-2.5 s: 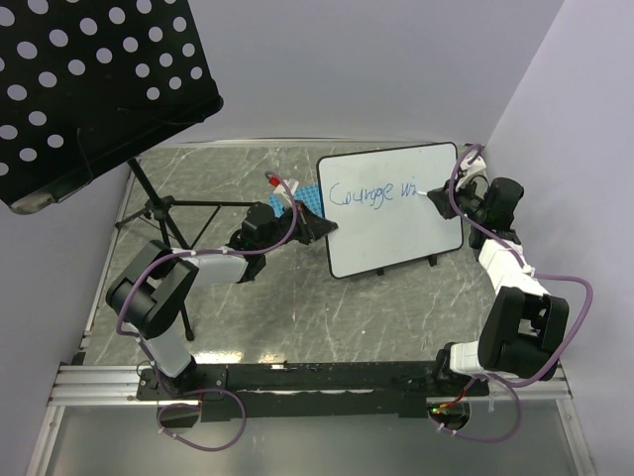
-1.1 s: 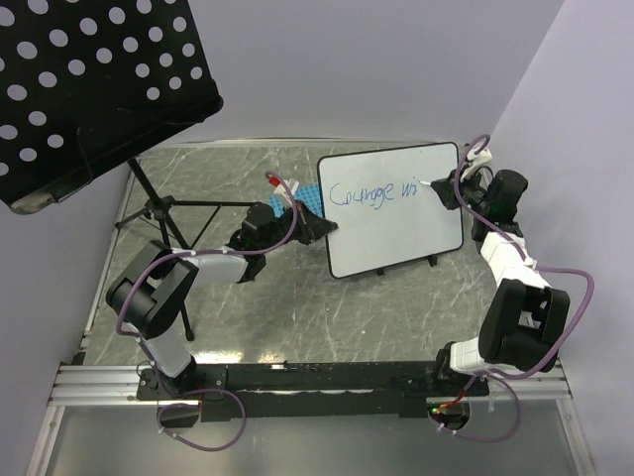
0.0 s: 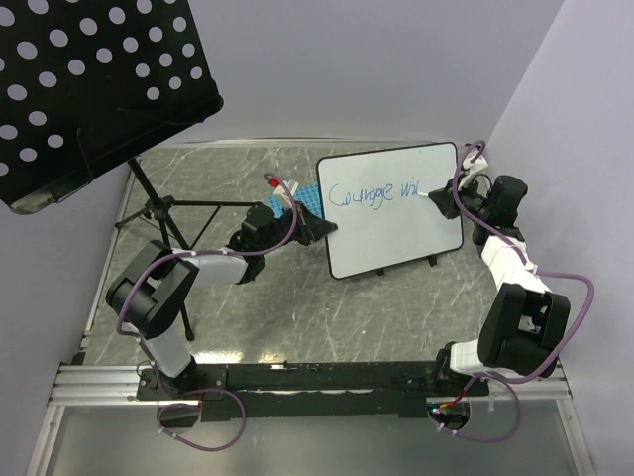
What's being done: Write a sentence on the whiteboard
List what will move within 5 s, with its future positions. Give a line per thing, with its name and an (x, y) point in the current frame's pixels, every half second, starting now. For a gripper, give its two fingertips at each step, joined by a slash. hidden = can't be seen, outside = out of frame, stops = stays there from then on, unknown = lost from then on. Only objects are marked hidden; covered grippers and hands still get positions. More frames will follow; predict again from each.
white marker pen: (430, 195) (430, 194) (432, 185) (434, 184) (435, 197) (437, 199) (441, 192) stops
robot's right gripper: (431, 193)/(433, 192) (431, 192)/(433, 191) (434, 182)/(436, 181) (436, 182)/(438, 181) (436, 195)/(438, 194) (438, 197)/(440, 197) (443, 188)/(446, 187) (444, 187)/(446, 187) (446, 182)/(448, 181) (443, 182)/(445, 182) (442, 187)/(444, 186)

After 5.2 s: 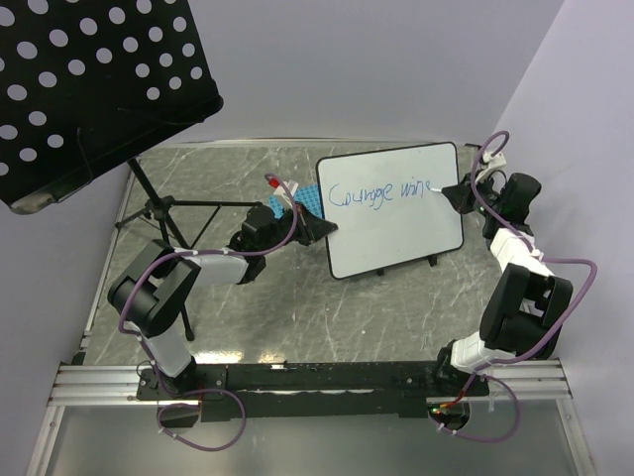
white marker pen: (443, 191) (443, 197) (440, 191) (416, 226) (398, 229) (395, 229) (394, 228) (390, 230) (389, 236) (392, 234) (395, 227)
robot's right gripper: (444, 189)/(446, 188) (444, 194)/(446, 193) (442, 187)/(444, 186) (418, 223)/(420, 222) (396, 228)/(398, 226) (398, 224)/(399, 222) (395, 225)/(397, 223) (390, 226)/(392, 225) (390, 234)/(391, 232) (393, 231)/(395, 230) (396, 224)/(398, 222)

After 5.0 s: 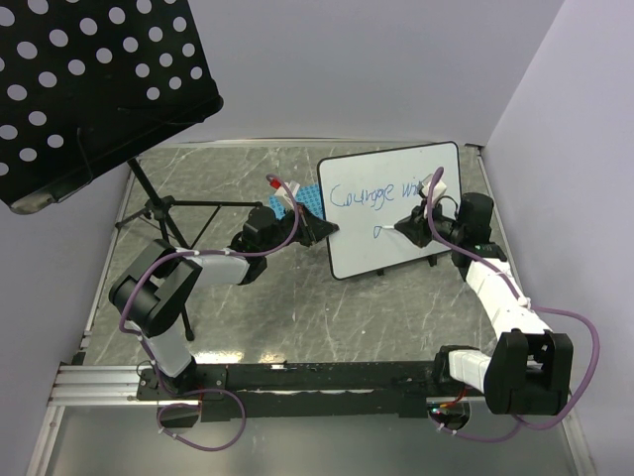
white marker pen: (395, 227) (396, 231) (399, 229) (401, 215) (401, 213) (401, 216) (400, 220) (400, 229) stops
robot's right gripper: (396, 224)/(398, 222) (396, 229)/(398, 227) (401, 228)/(402, 226) (403, 211)/(405, 210) (402, 210)/(404, 209) (401, 214)/(403, 212) (401, 218)/(403, 216) (400, 228)/(402, 226) (405, 223)/(407, 221) stops

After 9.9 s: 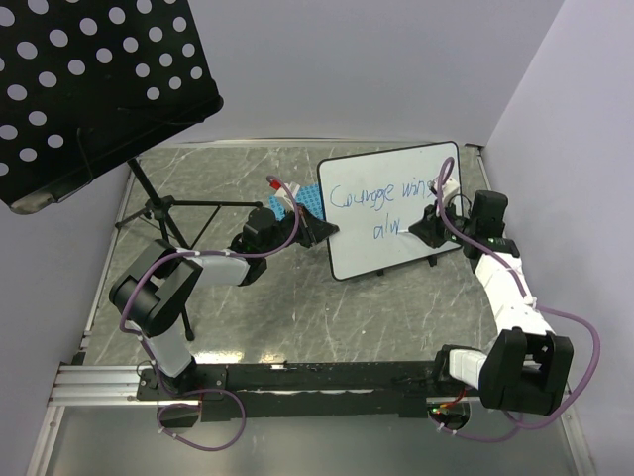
white marker pen: (409, 230) (418, 225) (418, 225) (418, 223) (418, 221) (416, 225) (416, 228) (418, 222) (418, 225) (418, 230) (421, 225)
robot's right gripper: (411, 227)/(412, 226) (419, 223)/(421, 221) (419, 223)/(421, 221) (419, 220)/(421, 219) (419, 217)/(421, 216) (416, 222)/(418, 221) (416, 226)/(418, 225) (420, 219)/(422, 218) (420, 221)/(421, 220) (419, 228)/(421, 227) (423, 222)/(424, 221)

